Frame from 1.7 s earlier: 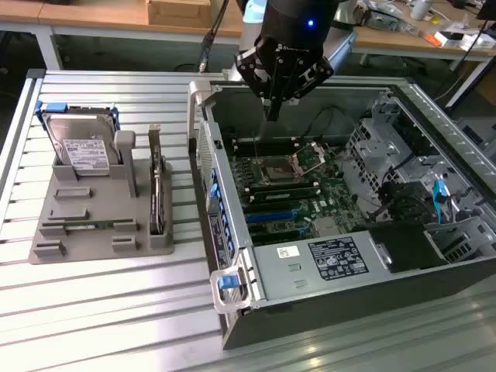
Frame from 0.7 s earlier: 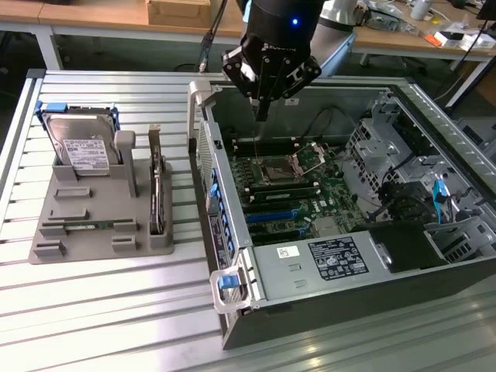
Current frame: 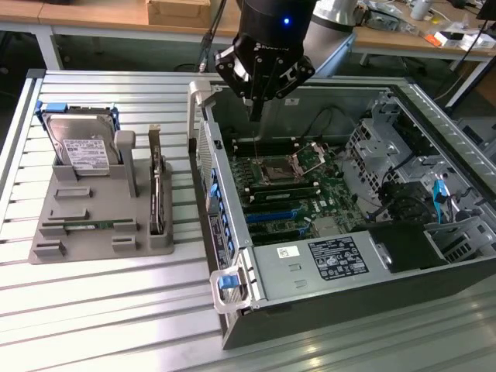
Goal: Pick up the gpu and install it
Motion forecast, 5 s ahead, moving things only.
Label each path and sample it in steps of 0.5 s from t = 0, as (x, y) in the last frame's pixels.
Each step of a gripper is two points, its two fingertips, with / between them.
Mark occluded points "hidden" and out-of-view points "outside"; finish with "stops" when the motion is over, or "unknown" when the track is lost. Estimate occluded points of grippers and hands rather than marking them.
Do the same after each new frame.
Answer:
gripper: (253, 118)/(253, 118) (249, 118)/(249, 118) (245, 118)/(245, 118) (243, 118)/(242, 118) (240, 118)/(239, 118) (235, 118)/(234, 118) (232, 118)/(231, 118) (230, 118)/(229, 118) (228, 118)/(227, 118) stops

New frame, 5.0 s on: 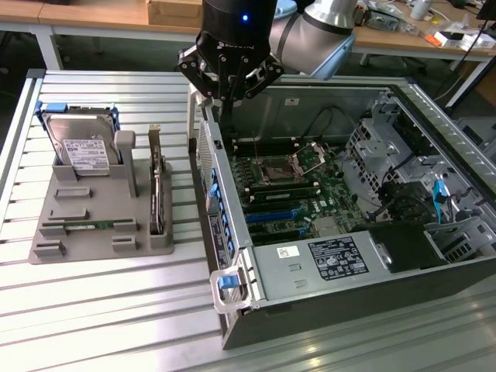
gripper: (225, 118)/(224, 118) (223, 118)/(223, 118) (222, 118)/(221, 118) (219, 118)/(219, 118) (217, 118)/(216, 118) (215, 118)/(215, 118) (212, 119)/(212, 119) (209, 119)/(209, 119) (207, 119)/(206, 119) (204, 119)/(203, 119) (201, 119)/(201, 119)

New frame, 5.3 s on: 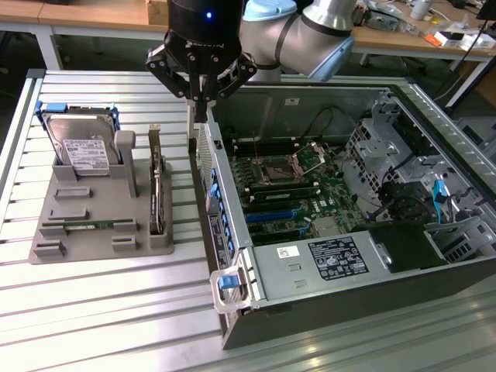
gripper: (200, 119)/(200, 119) (197, 119)/(197, 119) (195, 119)/(195, 119) (193, 119)/(193, 119) (191, 119)/(190, 119) (187, 119)/(186, 119) (184, 119)/(184, 119) (181, 119)/(181, 119) (178, 119)/(178, 119) (174, 120)/(173, 120) (170, 120)/(169, 120)

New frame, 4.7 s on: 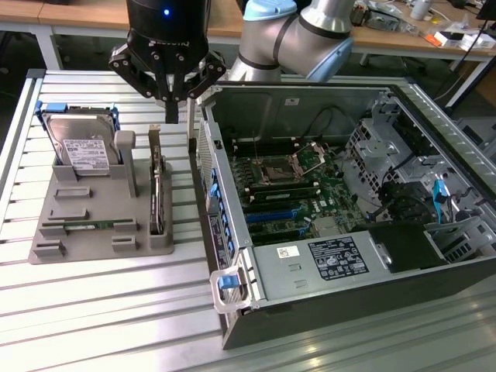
gripper: (172, 120)/(171, 120) (168, 120)/(168, 120) (165, 120)/(164, 120) (159, 120)/(158, 120) (158, 120)/(158, 120) (158, 120)/(158, 120) (164, 120)/(152, 120) (171, 120)/(145, 120) (171, 121)/(145, 121) stops

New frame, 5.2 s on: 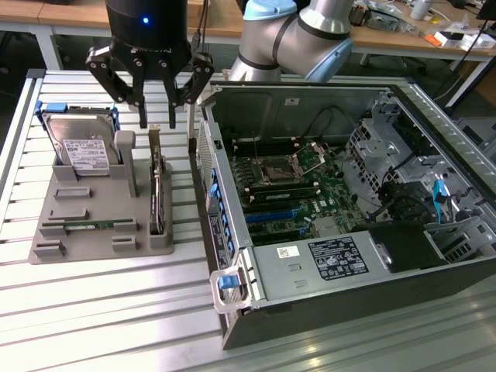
gripper: (171, 124)/(145, 124) (171, 125)/(146, 125) (171, 127)/(146, 127) (171, 128)/(146, 128) (171, 129)/(146, 129) (170, 131)/(146, 131) (171, 132)/(146, 132) stops

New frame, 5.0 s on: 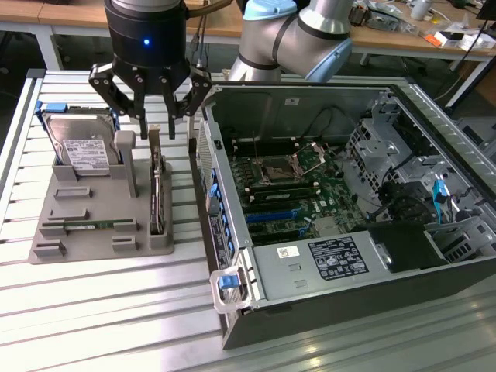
gripper: (170, 135)/(146, 135) (170, 136)/(146, 136) (170, 138)/(146, 138) (170, 139)/(146, 139) (170, 141)/(146, 141) (170, 143)/(146, 143) (170, 144)/(147, 145) (170, 147)/(147, 147) (170, 149)/(147, 149) stops

